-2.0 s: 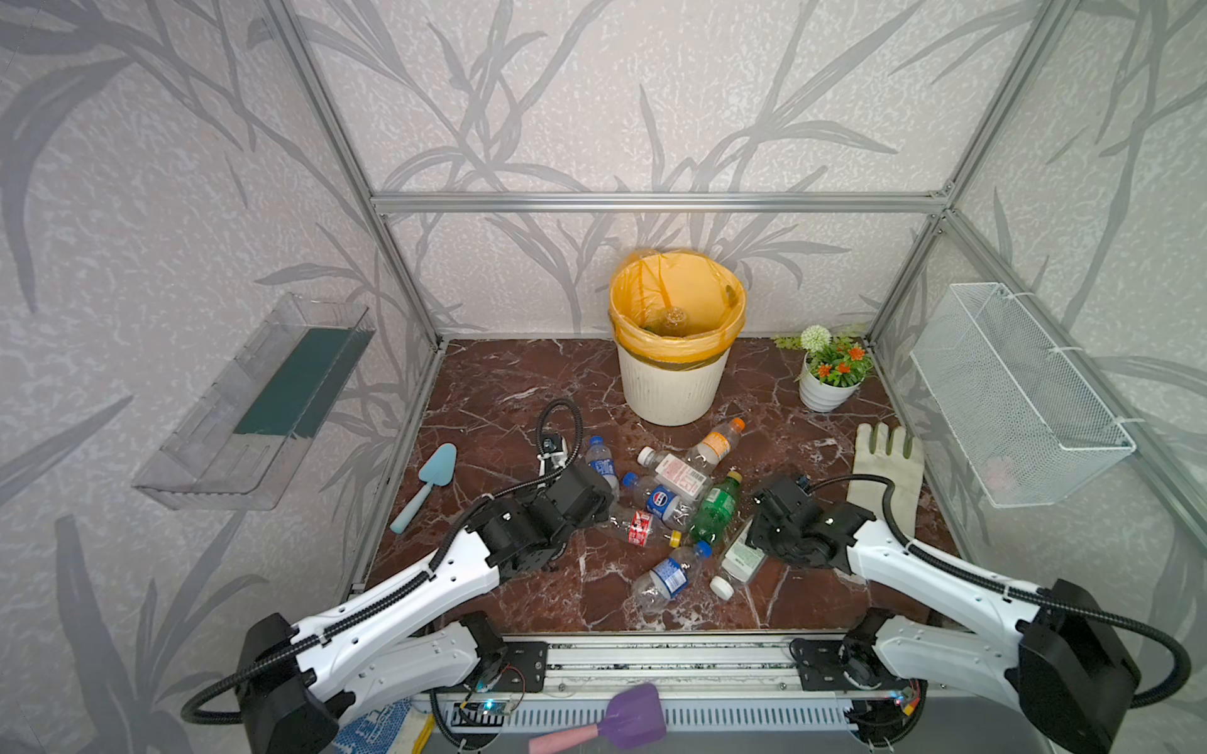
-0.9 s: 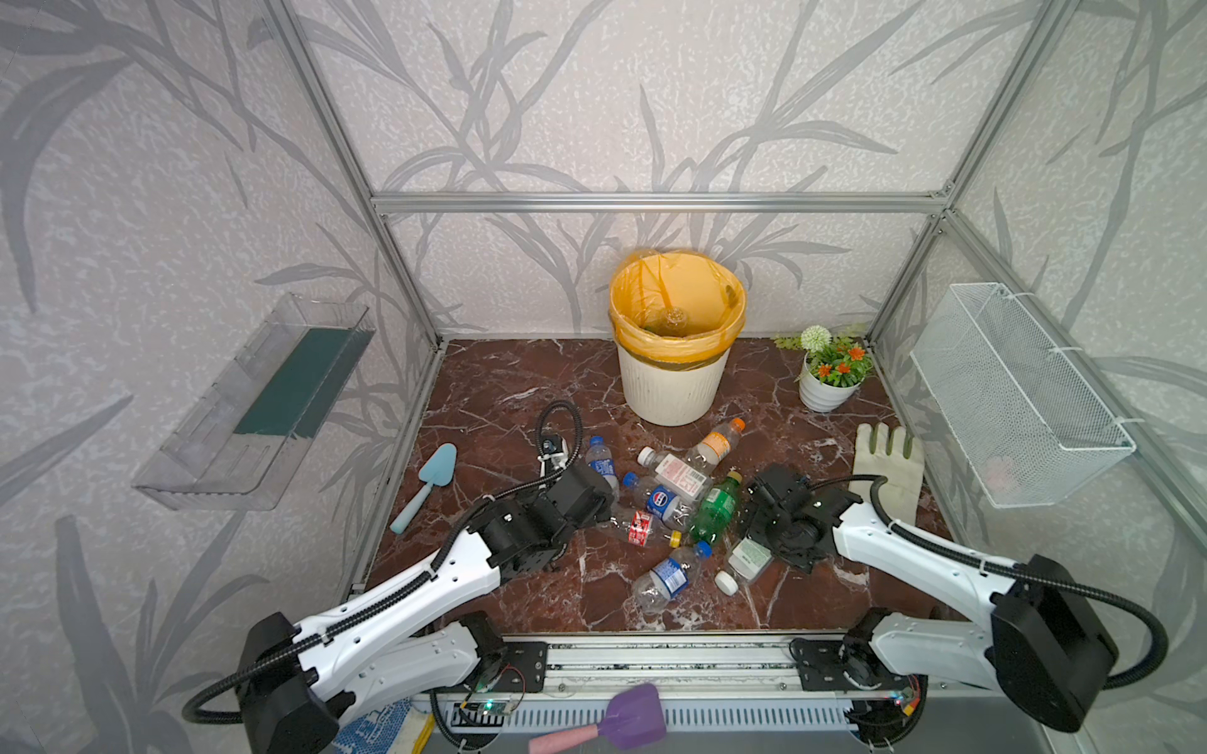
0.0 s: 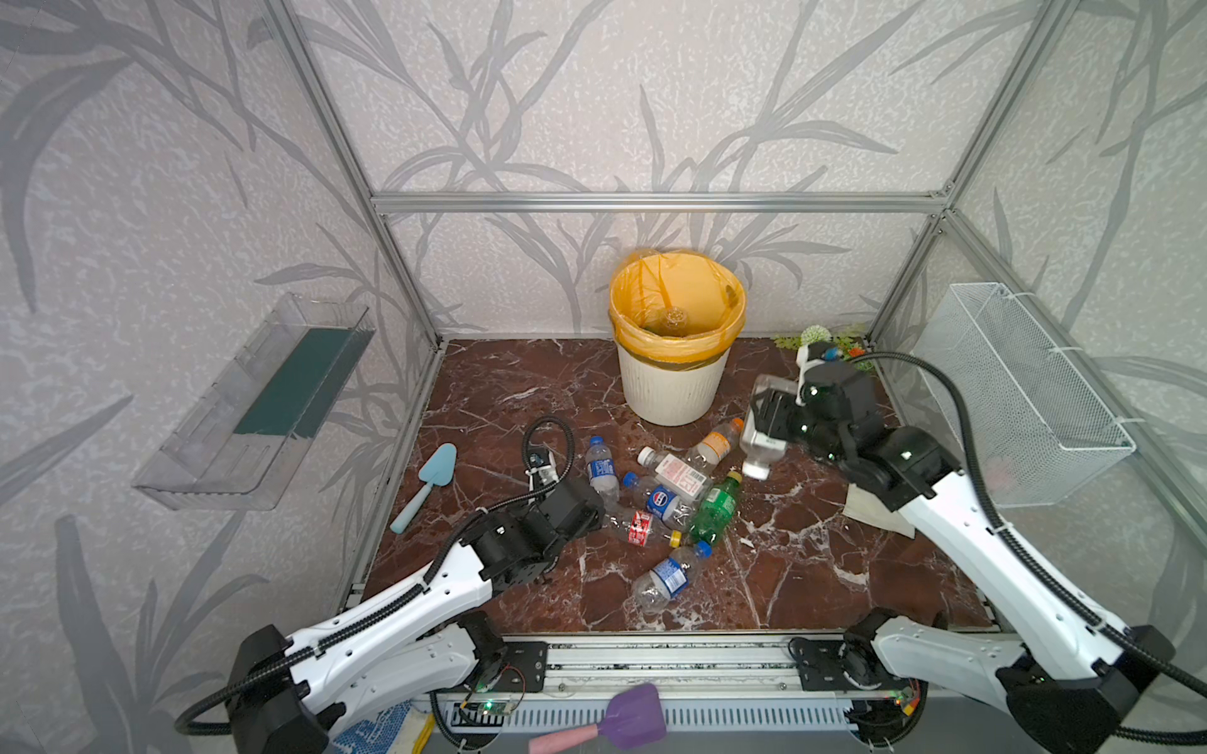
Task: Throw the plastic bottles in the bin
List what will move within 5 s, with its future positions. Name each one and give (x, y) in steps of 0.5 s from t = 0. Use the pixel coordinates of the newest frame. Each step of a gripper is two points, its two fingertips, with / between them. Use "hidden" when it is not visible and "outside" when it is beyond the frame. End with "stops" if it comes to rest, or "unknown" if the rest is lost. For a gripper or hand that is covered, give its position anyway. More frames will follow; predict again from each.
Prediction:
clear bottle with pale green label: (768, 424) (834, 283) hidden hidden hidden hidden hidden hidden hidden hidden hidden
blue-capped water bottle: (670, 575) (670, 575) (670, 575) (670, 575) (674, 579) (678, 582) (683, 582) (683, 582) hidden (649, 234) hidden
left gripper: (588, 490)/(603, 516) (593, 490)/(608, 516) (608, 488)/(623, 516) (650, 513)/(663, 541) (663, 550)/(684, 582) (672, 581)/(699, 616) (675, 581)/(698, 615) (679, 578)/(702, 608) (737, 483)/(762, 513) (628, 253)/(670, 258) (667, 278)/(696, 276)
right gripper: (754, 400)/(785, 417) (790, 254)/(818, 282) (682, 247)/(686, 276) (716, 265)/(719, 296) (762, 365)/(763, 392) (799, 450)/(797, 473) (796, 449)/(794, 473) (796, 449)/(794, 473) (796, 449)/(794, 473) (803, 439)/(802, 464) (797, 428)/(795, 453)

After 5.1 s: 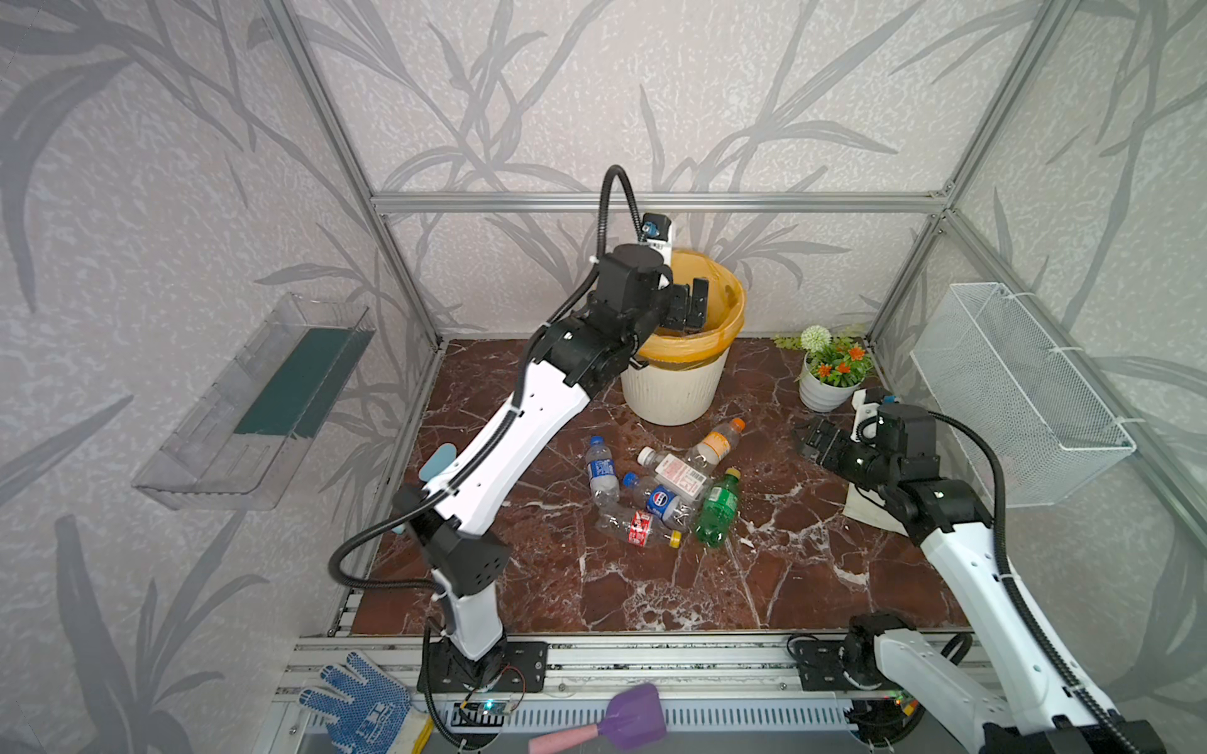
green bottle with yellow cap: (717, 509) (717, 509) (719, 509) (730, 507) (743, 469) (819, 321) (742, 297) (662, 324) stops
left gripper: (675, 283)/(702, 279) (620, 371)/(644, 372) (578, 458)/(599, 483) (561, 487)/(581, 513) (563, 490)/(582, 516) (570, 490)/(588, 516) (579, 484)/(596, 511) (589, 472)/(608, 496) (600, 458)/(621, 477) (598, 475)/(622, 481) (590, 475)/(617, 479)
right gripper: (796, 426)/(794, 451) (763, 450)/(762, 475) (734, 481)/(742, 505) (722, 490)/(745, 503) (730, 462)/(757, 476) (792, 326)/(833, 346) (744, 278)/(765, 309) (714, 322)/(715, 355) (756, 379)/(754, 407) (777, 445)/(775, 471) (778, 449)/(776, 475)

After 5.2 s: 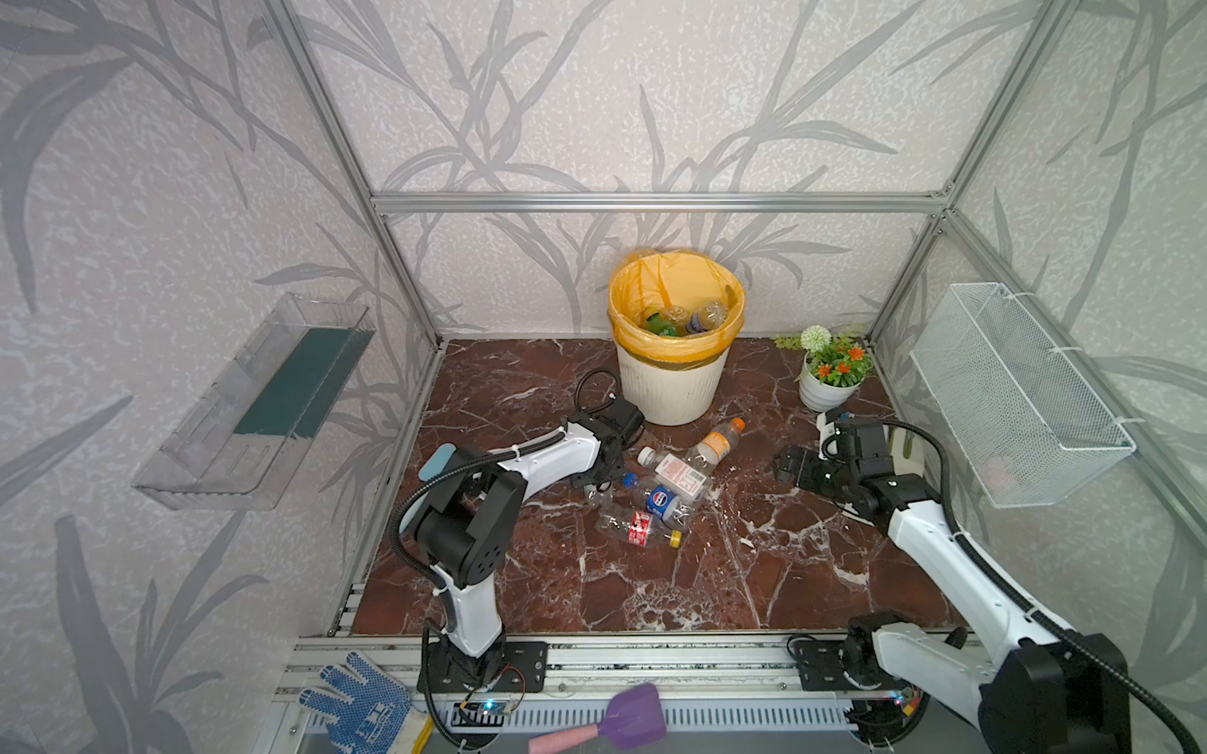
blue-capped water bottle: (600, 471) (597, 455) (545, 312) hidden hidden (677, 304) (678, 326) stops
orange-capped bottle: (713, 447) (713, 447) (713, 447) (713, 447) (713, 447) (713, 448) (720, 451) (747, 384) (784, 261) (711, 268) (649, 314)
left gripper: (586, 475)/(615, 479) (585, 454)/(613, 459) (529, 321)/(569, 310) (621, 275)/(653, 268) (658, 298)/(681, 296) (602, 340)/(624, 336) (558, 388)/(578, 387) (549, 410)/(570, 409) (551, 423)/(572, 421) (542, 428)/(562, 424) (560, 449)/(578, 453)
right gripper: (779, 451)/(777, 477) (776, 440)/(774, 466) (789, 421)/(787, 447) (792, 409)/(790, 434) (771, 407)/(767, 431) (733, 413)/(737, 439) (713, 433)/(734, 454) (736, 385)/(758, 405) (759, 273)/(788, 294) (716, 225)/(727, 252) (712, 285)/(710, 315)

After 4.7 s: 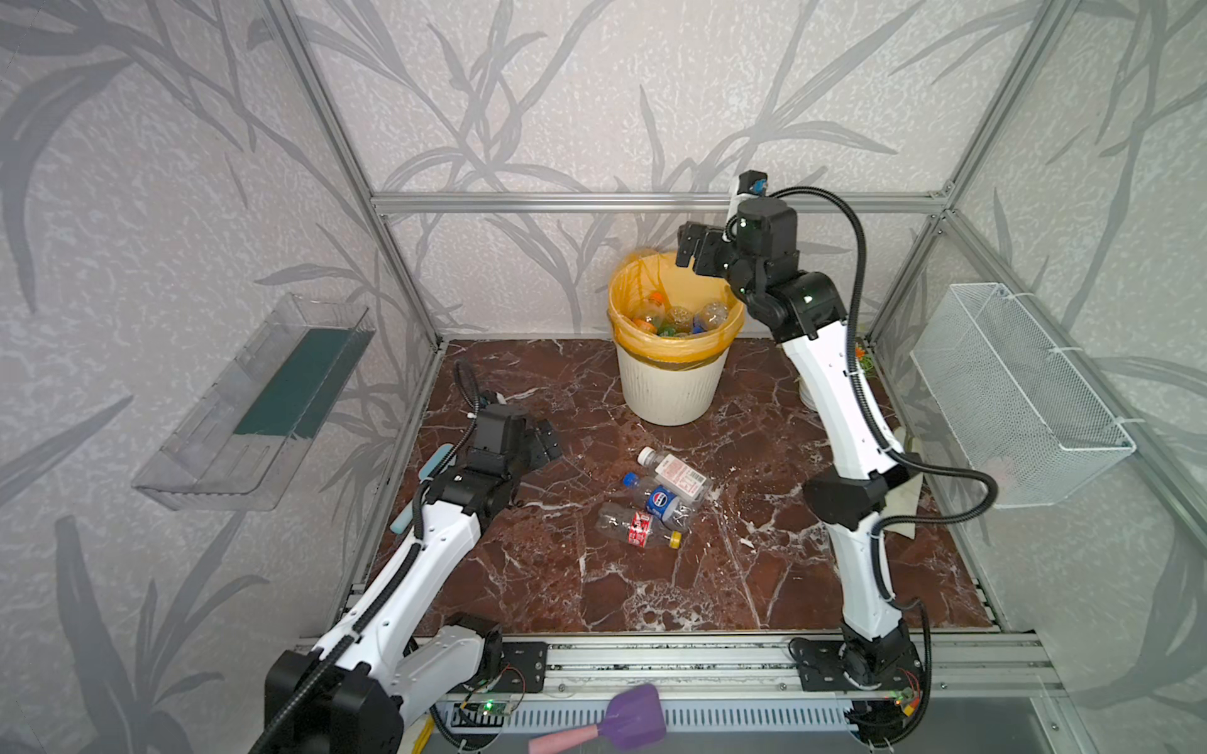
red-label bottle with yellow cap: (637, 526) (637, 526) (637, 526) (637, 526) (637, 526) (630, 537) (621, 537) (559, 351) (656, 313) (671, 304) (671, 303)
left gripper: (534, 428)/(553, 422) (578, 463)/(596, 474) (621, 498)/(632, 522) (646, 516)/(638, 545) (645, 516)/(636, 545) (641, 526)/(630, 552) (632, 526)/(617, 552) (574, 331)/(565, 376) (656, 263)/(674, 266) (637, 287)/(659, 275) (576, 425)/(595, 444)
right gripper: (681, 230)/(679, 262) (732, 322)/(731, 350) (774, 409)/(774, 434) (778, 455)/(777, 481) (783, 462)/(781, 488) (777, 462)/(775, 488) (775, 458)/(773, 484) (785, 433)/(783, 459) (788, 427)/(786, 453) (787, 426)/(785, 452) (700, 457)/(711, 485)

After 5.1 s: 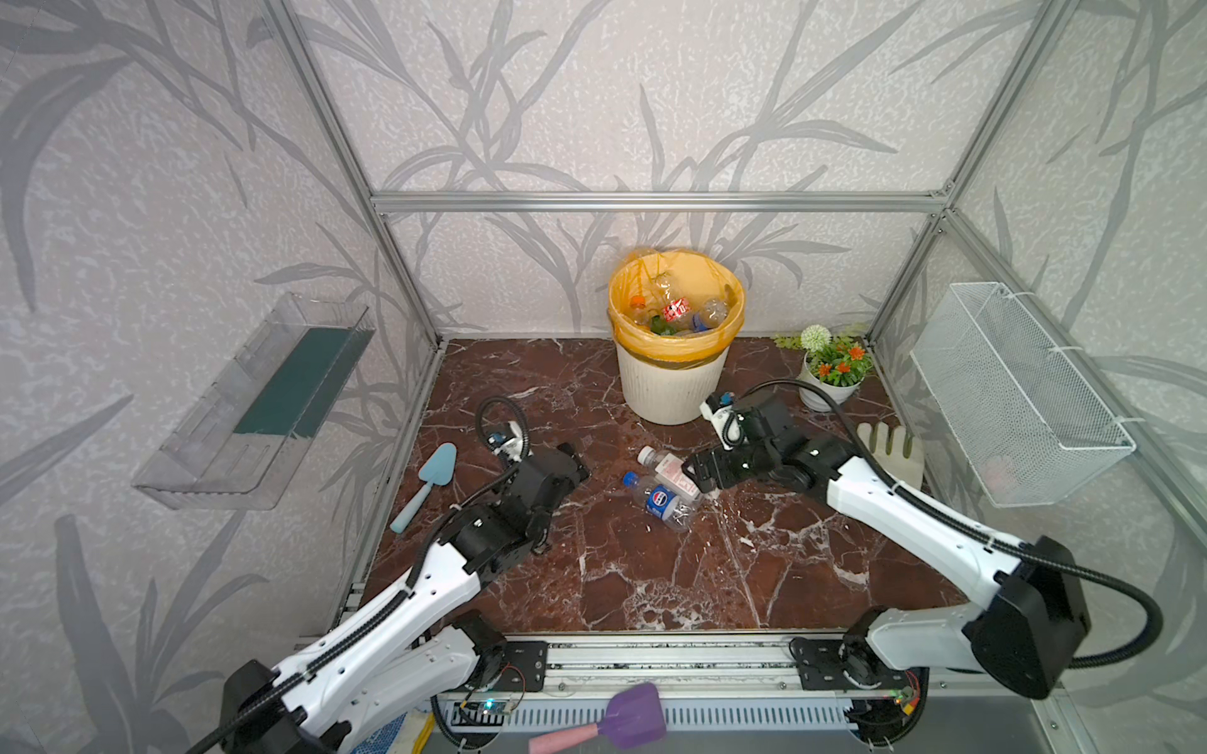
bottle with dark blue label: (662, 501) (662, 501) (657, 503) (651, 505) (669, 387) (728, 255) (691, 268) (683, 277) stops
left gripper: (568, 445)/(586, 469) (534, 501)/(553, 528) (539, 503)/(558, 530) (534, 503)/(551, 530) (554, 494)/(570, 519) (586, 471)/(602, 492) (611, 457)/(626, 480) (638, 453)/(648, 477) (672, 458)/(660, 485) (682, 469)/(661, 491) (680, 479)/(657, 499)
right gripper: (686, 462)/(700, 490) (641, 488)/(662, 515) (634, 497)/(657, 518) (632, 501)/(653, 522) (652, 394)/(681, 416) (704, 259)/(744, 273) (699, 268)/(718, 295) (733, 300)/(737, 338) (784, 405)/(786, 437) (799, 452)/(799, 486) (803, 451)/(803, 486)

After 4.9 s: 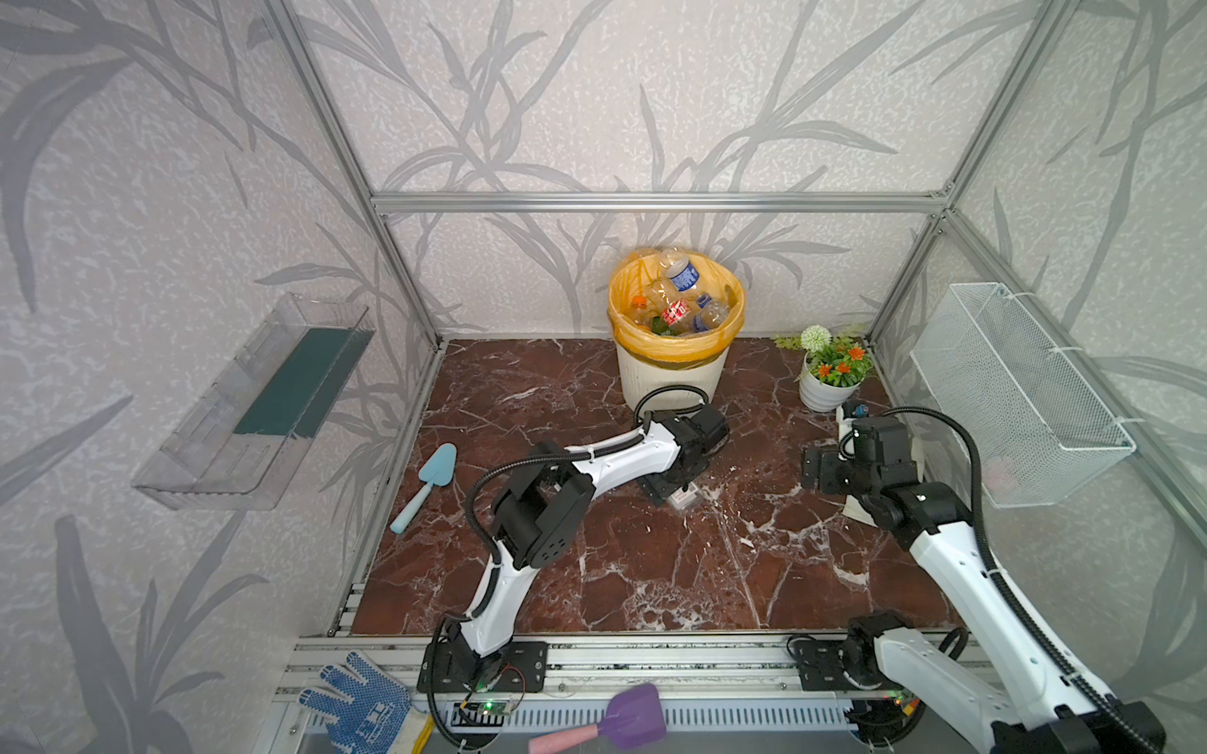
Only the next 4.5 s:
pink-label bottle with white cap: (673, 486) (666, 490) (685, 345) (696, 230) hidden (639, 315) stops
left gripper: (681, 479)/(658, 498) (677, 481)/(653, 505) (666, 364)/(709, 362) (659, 259)/(725, 255) (666, 306)/(692, 307) (645, 346)/(667, 346) (573, 454)/(590, 474) (561, 476)/(579, 495) (552, 465)/(575, 481) (521, 445)/(549, 452)
right gripper: (803, 451)/(803, 486) (802, 451)/(802, 486) (798, 445)/(798, 479) (800, 429)/(800, 461) (800, 427)/(800, 461) (794, 437)/(796, 469) (783, 457)/(785, 487) (772, 456)/(774, 479) stops

